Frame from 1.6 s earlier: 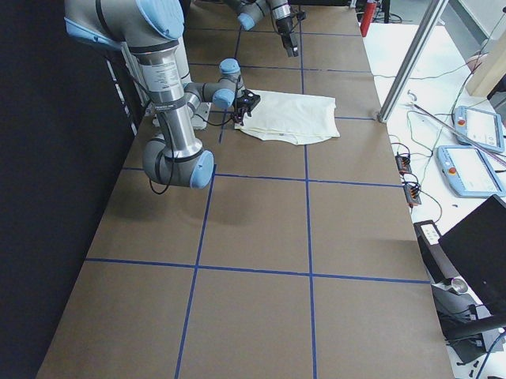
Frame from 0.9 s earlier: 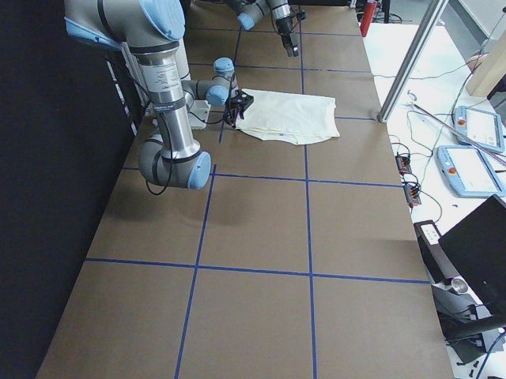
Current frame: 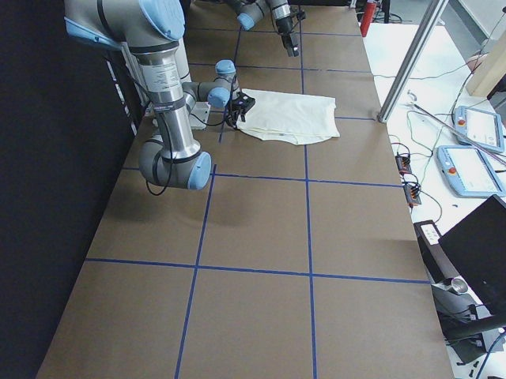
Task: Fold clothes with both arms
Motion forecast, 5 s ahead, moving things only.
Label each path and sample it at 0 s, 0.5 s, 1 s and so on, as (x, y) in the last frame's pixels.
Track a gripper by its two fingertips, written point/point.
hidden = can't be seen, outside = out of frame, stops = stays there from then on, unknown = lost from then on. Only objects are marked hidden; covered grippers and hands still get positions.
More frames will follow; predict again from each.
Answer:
cream-white cloth garment: (289, 117) (289, 117) (289, 117) (289, 117) (287, 118) (285, 119) (284, 119) (283, 119) (280, 117) (276, 116) (271, 114)
robot's left gripper: (291, 58)/(296, 58) (291, 58)/(296, 58) (290, 57)/(295, 56) (289, 56)/(294, 56) (276, 64)/(282, 64) (249, 81)/(256, 84) (236, 90)/(242, 94) (232, 94)/(237, 98) (236, 96)/(236, 96) (227, 86)/(227, 86) (215, 78)/(215, 78)
robot's right gripper: (244, 122)/(236, 130) (243, 126)/(237, 131) (241, 128)/(238, 130) (240, 127)/(240, 128) (238, 121)/(238, 122) (236, 124)/(235, 124) (235, 124)/(235, 125) (235, 124)/(235, 124) (235, 126)/(235, 126) (233, 121)/(232, 122) (223, 114)/(222, 115)

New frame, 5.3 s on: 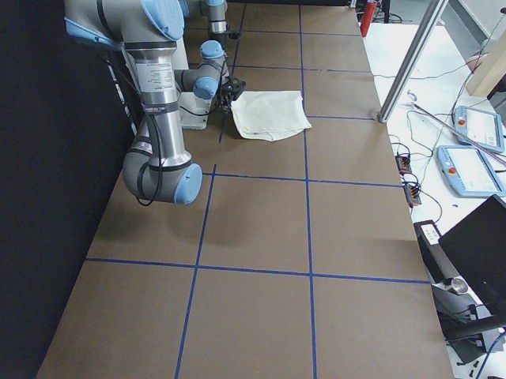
cream-white cloth garment: (267, 113) (273, 114) (278, 114) (284, 115) stops
robot's left gripper: (222, 75)/(223, 75) (251, 72)/(252, 72) (275, 79)/(275, 79) (289, 83)/(289, 83) (294, 86)/(294, 86) (297, 81)/(302, 83) (295, 75)/(302, 78) (296, 73)/(303, 75) (295, 73)/(302, 75) (289, 80)/(296, 82) (289, 96)/(291, 97)
robot's right gripper: (231, 109)/(230, 110) (263, 110)/(262, 110) (285, 114)/(285, 115) (298, 121)/(298, 122) (303, 124)/(302, 125) (313, 112)/(308, 122) (297, 110)/(293, 119) (292, 120)/(292, 120) (312, 125)/(312, 125) (337, 128)/(337, 128) (337, 140)/(337, 140)

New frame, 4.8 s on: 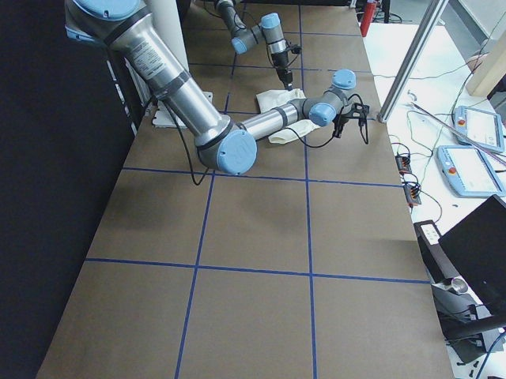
robot's left gripper: (287, 90)/(291, 92) (292, 106)/(292, 106) (294, 111)/(294, 112) (314, 100)/(314, 100) (316, 86)/(316, 86) (314, 50)/(314, 50) (309, 12)/(309, 12) outside outside stops
robot's right gripper: (338, 137)/(338, 137) (335, 144)/(335, 144) (334, 145)/(334, 145) (334, 145)/(334, 145) (335, 151)/(335, 151) (345, 181)/(345, 181) (330, 225)/(330, 225) (303, 233)/(303, 242) (288, 227)/(287, 251) stops

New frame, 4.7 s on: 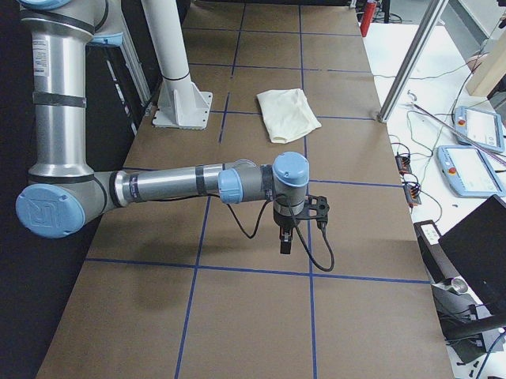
robot's left gripper: outside outside outside outside outside outside/(270, 6) outside/(269, 6) outside/(269, 1) outside stops
robot's right gripper: (286, 225)/(285, 251) (286, 223)/(284, 249) (286, 222)/(285, 248) (285, 223)/(284, 249) (284, 223)/(282, 249) (284, 222)/(282, 247) (284, 221)/(282, 247) (285, 220)/(283, 246) (285, 218)/(284, 244) (284, 220)/(283, 245) (277, 233)/(277, 260)

